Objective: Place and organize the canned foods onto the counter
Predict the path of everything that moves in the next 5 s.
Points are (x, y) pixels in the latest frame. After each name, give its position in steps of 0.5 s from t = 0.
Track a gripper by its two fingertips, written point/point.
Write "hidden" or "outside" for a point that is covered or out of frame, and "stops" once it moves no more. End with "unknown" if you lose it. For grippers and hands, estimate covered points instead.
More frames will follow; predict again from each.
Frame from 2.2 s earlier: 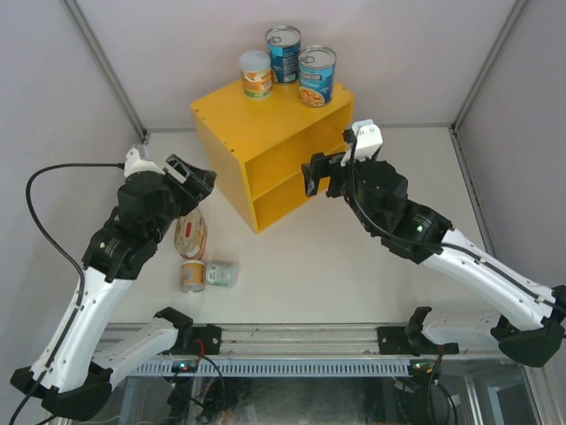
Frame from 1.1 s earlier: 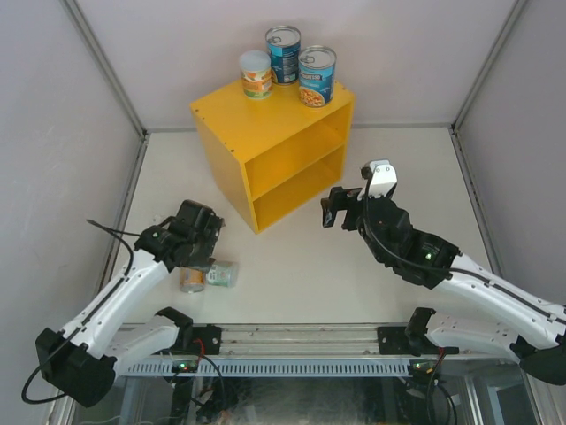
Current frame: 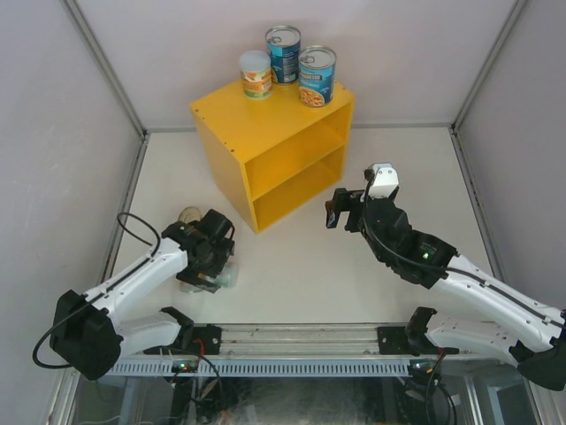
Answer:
small green can with plastic lid: (221, 274) (221, 274) (221, 274) (222, 275) (223, 274) (223, 272) (220, 266) (217, 253) (217, 235) (218, 223) (225, 219)
robot's left gripper: (218, 285)/(230, 257) (218, 292)/(230, 263) (220, 291)/(232, 264) (222, 289)/(231, 268) (222, 288)/(231, 268) (220, 282)/(231, 262) (215, 278)/(225, 257) (215, 265)/(226, 243) (218, 242)/(228, 220) (220, 228)/(229, 206) (229, 223)/(236, 200)
robot's right gripper: (328, 203)/(362, 200) (330, 203)/(364, 200) (331, 202)/(365, 200) (332, 202)/(365, 200) (333, 201)/(367, 200) (334, 201)/(368, 200) (332, 200)/(366, 198) (334, 200)/(367, 198) (334, 199)/(368, 197) (316, 197)/(350, 191) (273, 225)/(303, 210)

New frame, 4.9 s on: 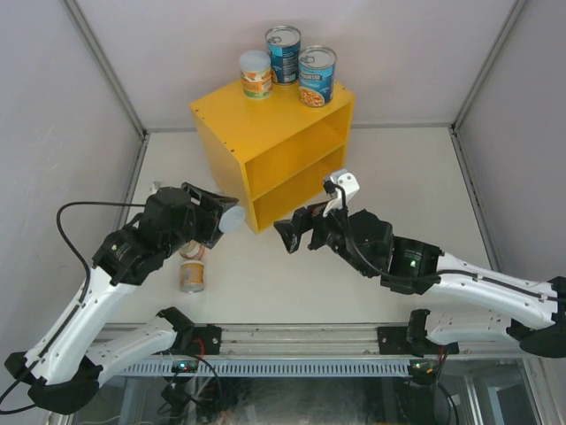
small green can with plastic lid: (225, 219) (232, 218) (237, 220) (238, 219) (238, 218) (238, 218) (238, 215) (240, 209) (240, 198) (243, 181) (250, 166)
robot's left gripper: (228, 223)/(235, 201) (236, 222)/(242, 199) (243, 226)/(249, 203) (247, 226)/(251, 203) (247, 225)/(250, 201) (248, 226)/(251, 202) (250, 226)/(251, 201) (253, 221)/(253, 196) (257, 206)/(254, 182) (263, 193)/(258, 169) (270, 177)/(264, 153)
robot's right gripper: (275, 223)/(307, 208) (254, 237)/(283, 219) (235, 237)/(266, 217) (233, 234)/(264, 214) (228, 231)/(260, 212) (227, 227)/(256, 209) (231, 223)/(255, 208) (234, 219)/(257, 203) (234, 205)/(259, 188) (239, 192)/(263, 175) (244, 175)/(268, 158)

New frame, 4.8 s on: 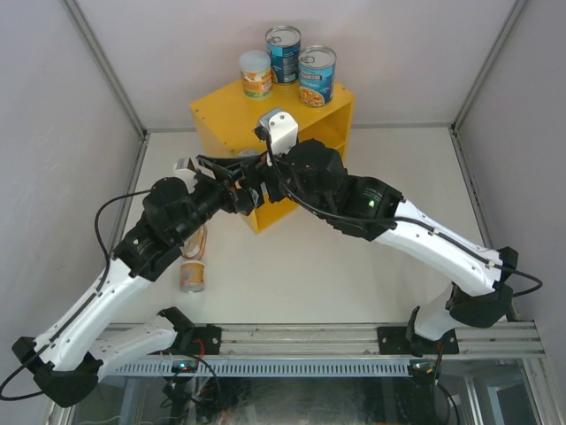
small green can with plastic lid: (247, 171) (256, 155) (256, 144) (260, 138) (261, 133) (263, 129) (264, 123) (267, 123) stops
robot's left gripper: (267, 182)/(261, 158) (278, 164)/(270, 141) (279, 150)/(268, 126) (279, 142)/(265, 119) (279, 139)/(265, 116) (277, 130)/(263, 109) (278, 126)/(263, 104) (283, 126)/(268, 105) stops
robot's right gripper: (241, 180)/(266, 163) (253, 162)/(278, 145) (256, 145)/(279, 129) (256, 137)/(279, 122) (258, 134)/(280, 121) (257, 128)/(284, 114) (256, 125)/(282, 112) (258, 126)/(284, 114) stops

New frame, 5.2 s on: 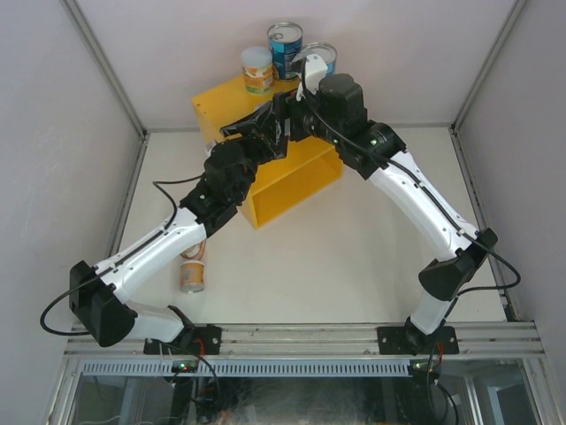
small green can with plastic lid: (271, 121) (271, 117) (271, 117) (271, 115) (272, 114) (282, 98) (285, 98) (290, 100) (289, 101) (290, 106) (291, 111)
robot's left gripper: (288, 125)/(273, 104) (290, 123)/(274, 103) (293, 126)/(273, 100) (291, 127)/(270, 102) (287, 132)/(265, 107) (294, 141)/(271, 114) (286, 147)/(265, 121) (279, 146)/(259, 120) (274, 148)/(254, 122) (274, 151)/(255, 125) (275, 153)/(256, 127)
robot's right gripper: (262, 126)/(284, 117) (266, 124)/(288, 115) (265, 122)/(287, 114) (263, 123)/(285, 115) (264, 117)/(287, 110) (275, 101)/(299, 96) (277, 102)/(301, 97) (283, 97)/(308, 92) (279, 98)/(304, 92) (282, 107)/(307, 100) (283, 111)/(308, 105)

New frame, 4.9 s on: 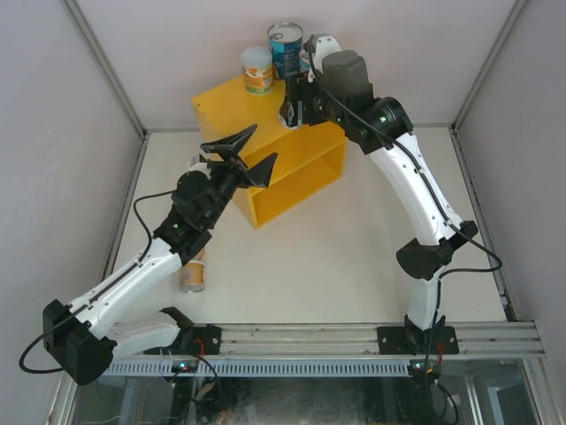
small green can with plastic lid: (292, 111) (289, 113) (288, 113) (288, 112) (286, 105) (285, 97) stops
robot's left gripper: (275, 152)/(256, 127) (275, 153)/(257, 127) (277, 150)/(259, 124) (279, 147)/(261, 122) (279, 146)/(261, 121) (278, 146)/(260, 120) (278, 145)/(259, 120) (273, 143)/(254, 118) (263, 144)/(245, 119) (226, 173)/(222, 148) (188, 221)/(195, 193)
robot's right gripper: (283, 111)/(308, 105) (281, 114)/(305, 108) (279, 111)/(304, 105) (275, 105)/(299, 100) (270, 98)/(294, 92) (268, 92)/(293, 84) (263, 96)/(293, 86) (261, 93)/(291, 82) (260, 75)/(294, 62) (263, 95)/(301, 77) (272, 123)/(309, 108)

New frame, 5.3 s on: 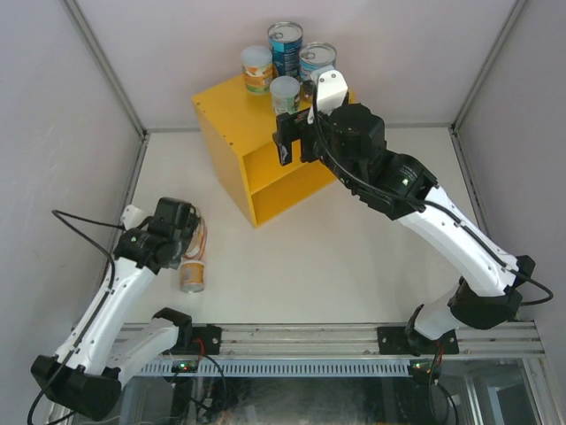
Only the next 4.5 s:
small orange can: (192, 276) (192, 276) (192, 276) (192, 276) (192, 276) (194, 274) (197, 274) (202, 266) (203, 247) (198, 221)
robot's left gripper: (178, 251)/(191, 222) (172, 272)/(189, 244) (176, 277)/(201, 256) (177, 279)/(206, 266) (177, 283)/(206, 272) (183, 281)/(205, 274) (185, 281)/(204, 274) (196, 273)/(215, 264) (197, 264)/(217, 256) (186, 226)/(207, 216)
robot's right gripper: (275, 135)/(311, 121) (283, 147)/(318, 134) (294, 149)/(329, 137) (303, 148)/(338, 137) (305, 145)/(341, 134) (299, 147)/(333, 136) (297, 148)/(331, 136) (297, 148)/(331, 137) (301, 148)/(336, 137) (304, 151)/(340, 141)

